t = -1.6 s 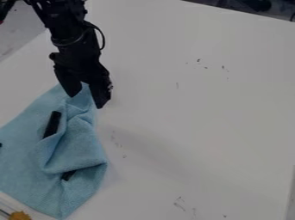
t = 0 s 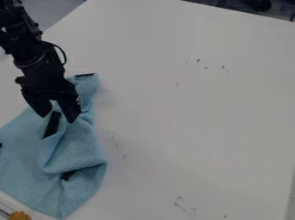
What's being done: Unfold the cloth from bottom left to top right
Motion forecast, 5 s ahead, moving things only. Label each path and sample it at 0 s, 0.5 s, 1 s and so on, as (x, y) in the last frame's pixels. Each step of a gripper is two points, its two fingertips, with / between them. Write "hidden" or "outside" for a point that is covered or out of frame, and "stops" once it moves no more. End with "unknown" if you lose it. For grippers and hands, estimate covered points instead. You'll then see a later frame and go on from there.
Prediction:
light blue cloth: (53, 149) (53, 149) (53, 149) (53, 149) (54, 149) (54, 149) (54, 149) (54, 149) (54, 149) (56, 147) (68, 142)
black robot gripper: (44, 116)/(71, 122) (46, 117)/(66, 122) (46, 119)/(66, 122) (46, 119)/(67, 123) (53, 122)/(64, 123) (59, 123)/(64, 122) (59, 122)/(70, 122) (56, 121)/(78, 124) (60, 125)/(72, 127) (84, 114)/(89, 113) (122, 107)/(127, 106)

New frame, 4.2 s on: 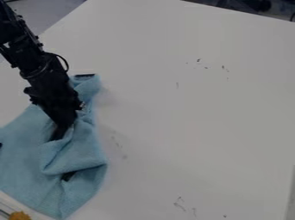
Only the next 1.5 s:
light blue cloth: (54, 149) (59, 145) (73, 140) (88, 136)
black robot gripper: (63, 128)/(68, 127) (99, 109)/(104, 108) (138, 106)/(143, 105) (177, 103)/(182, 102)

